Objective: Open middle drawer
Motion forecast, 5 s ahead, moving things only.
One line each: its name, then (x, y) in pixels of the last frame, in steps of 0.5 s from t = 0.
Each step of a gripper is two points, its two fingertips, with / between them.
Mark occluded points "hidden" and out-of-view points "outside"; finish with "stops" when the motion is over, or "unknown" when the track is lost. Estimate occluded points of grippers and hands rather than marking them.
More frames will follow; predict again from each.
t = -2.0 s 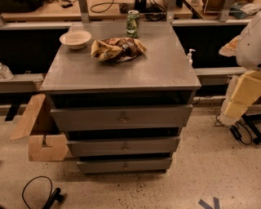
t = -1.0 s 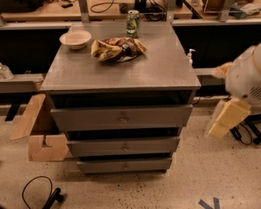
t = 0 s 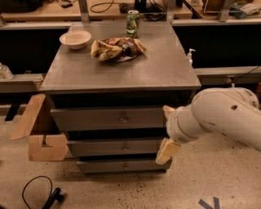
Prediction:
robot gripper: (165, 108)/(159, 162) (166, 109)/(160, 162) (167, 121)/(162, 171) (166, 128)/(166, 176) (164, 133)/(167, 179) (161, 136)/(165, 179) (157, 136)/(162, 177) (152, 134)/(157, 174) (151, 133)/(157, 171) (152, 134)/(159, 171) (152, 134)/(160, 169)

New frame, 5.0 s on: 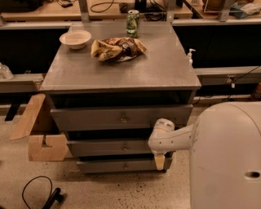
gray wooden drawer: (124, 144) (124, 146) (124, 148) (124, 150) (124, 151) (124, 152) (124, 153) stops
robot gripper: (152, 134)/(160, 169) (153, 139)/(159, 163) (154, 144)/(158, 158) (155, 148)/(157, 154) (156, 149)/(158, 155) (156, 151)/(158, 156) (157, 154)/(158, 159) (157, 152)/(158, 162) (155, 146)/(158, 169) (154, 140)/(158, 176) (155, 146)/(158, 178)

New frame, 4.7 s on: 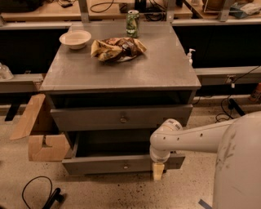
gray wooden drawer: (124, 153) (124, 156) (124, 158) (124, 160) (124, 160) stops
robot gripper: (154, 138)/(157, 179) (155, 150)/(158, 178) (157, 162)/(159, 176) (158, 170)/(160, 176) (159, 171)/(160, 177) (159, 172)/(161, 179) (159, 173)/(161, 181) (159, 170)/(161, 184) (158, 163)/(160, 191) (156, 161)/(159, 184) (155, 159)/(157, 176)

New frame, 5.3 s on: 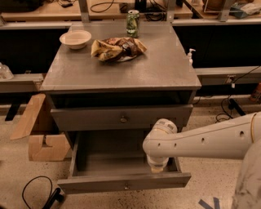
gray wooden drawer: (124, 162) (124, 162) (124, 162) (124, 162) (124, 162) (124, 163) (124, 163) (124, 163) (124, 166) (124, 169) (124, 169)
robot gripper: (154, 157)/(156, 171) (153, 162)/(155, 167) (151, 165)/(153, 169) (153, 170)/(155, 173) (154, 172)/(156, 176) (154, 173)/(156, 177) (154, 173)/(156, 178) (155, 170)/(158, 178) (155, 165)/(158, 181) (155, 161)/(158, 182) (154, 158)/(157, 179)

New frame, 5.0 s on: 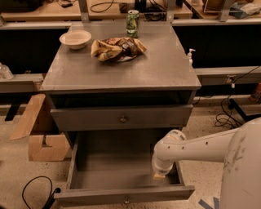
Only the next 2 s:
robot gripper: (154, 158)/(157, 179) (164, 153)/(165, 162) (177, 143)/(178, 148) (193, 126)/(194, 134) (205, 116)/(206, 124)

